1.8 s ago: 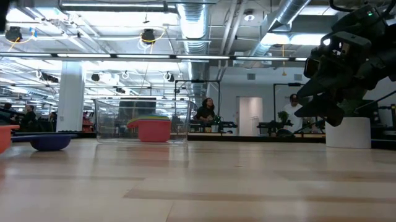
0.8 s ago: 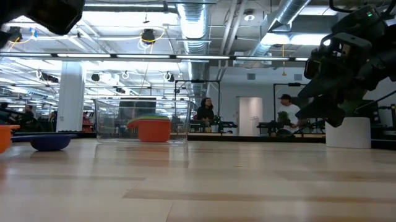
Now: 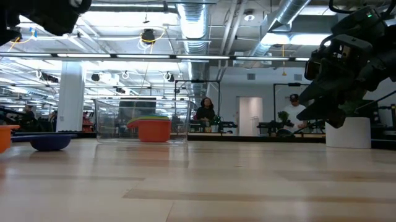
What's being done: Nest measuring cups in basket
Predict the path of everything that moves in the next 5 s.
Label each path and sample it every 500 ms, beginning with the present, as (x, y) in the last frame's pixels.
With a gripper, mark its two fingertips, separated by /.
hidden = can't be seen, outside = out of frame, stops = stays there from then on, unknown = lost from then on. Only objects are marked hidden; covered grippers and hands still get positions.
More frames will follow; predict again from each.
orange measuring cup: (4, 138) (4, 138) (4, 138) (31, 128) (136, 71) (158, 79) (152, 97) (145, 103) (150, 108) (151, 112) (149, 116)
robot's left gripper: outside outside outside (45, 127)/(45, 128) (155, 56)/(155, 56) (154, 84)/(154, 84) (146, 99)/(146, 99) (145, 111)/(145, 111) (147, 113)/(145, 113) (148, 113)/(146, 113) (146, 111)/(143, 111)

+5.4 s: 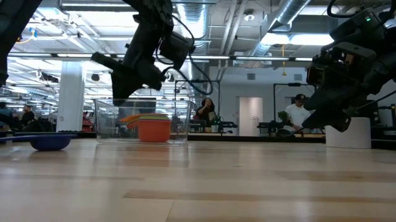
dark blue measuring cup: (45, 142) (45, 142) (45, 142) (45, 142) (45, 142) (45, 142) (45, 142) (44, 142) (44, 141) (44, 141) (95, 78)
robot's left gripper: (117, 105)/(115, 105) (122, 118)/(122, 118) (125, 118)/(125, 118) (137, 78)/(137, 78) (92, 34)/(92, 34) (30, 98)/(24, 102) (54, 117)/(42, 124) (60, 124)/(49, 132) (48, 136)/(39, 145) (49, 148)/(45, 153) (102, 89)/(102, 89)

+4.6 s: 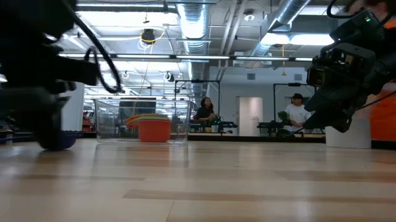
dark blue measuring cup: (51, 140) (107, 73) (154, 56) (153, 76) (152, 95) (150, 112) (150, 115) (151, 117) stops
robot's left gripper: (55, 149)/(54, 150) (125, 53)/(125, 53) (157, 63)/(157, 63) (150, 96)/(150, 96) (152, 113)/(152, 113) (154, 112)/(150, 113) (154, 108)/(147, 110) (141, 88)/(136, 87) (127, 106)/(123, 105) (137, 103)/(134, 103) (126, 109)/(123, 109)
robot's right gripper: (304, 109)/(303, 127) (304, 109)/(303, 127) (305, 109)/(303, 127) (306, 112)/(304, 129) (307, 113)/(305, 130) (307, 113)/(305, 130) (307, 113)/(305, 130) (308, 114)/(305, 130) (307, 113)/(306, 130) (307, 113)/(306, 130) (313, 113)/(310, 131)

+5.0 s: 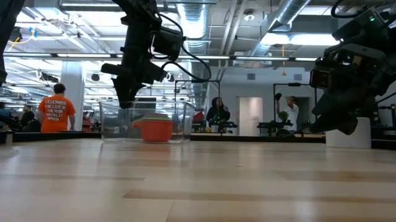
robot's left gripper: (126, 109)/(123, 109) (128, 109)/(125, 109) (135, 112)/(133, 112) (135, 119)/(132, 120) (117, 103)/(115, 103) (133, 51)/(134, 47) outside (112, 5)/outside (102, 25)/(99, 17) (91, 14)/(86, 6) (93, 16)/(88, 9)
robot's right gripper: (313, 113)/(310, 131) (314, 114)/(311, 132) (314, 115)/(311, 132) (314, 114)/(311, 132) (313, 114)/(312, 133) outside/(310, 14) outside outside outside outside outside

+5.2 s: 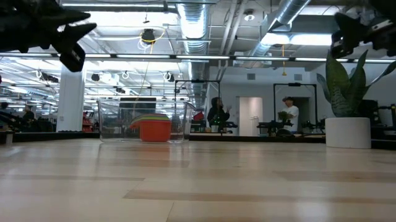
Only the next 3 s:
robot's left gripper: (94, 22)/(89, 15) (97, 30)/(93, 22) (97, 46)/(93, 40) stops
robot's right gripper: outside/(336, 16) (332, 32)/(313, 46) (322, 48)/(308, 61) stops

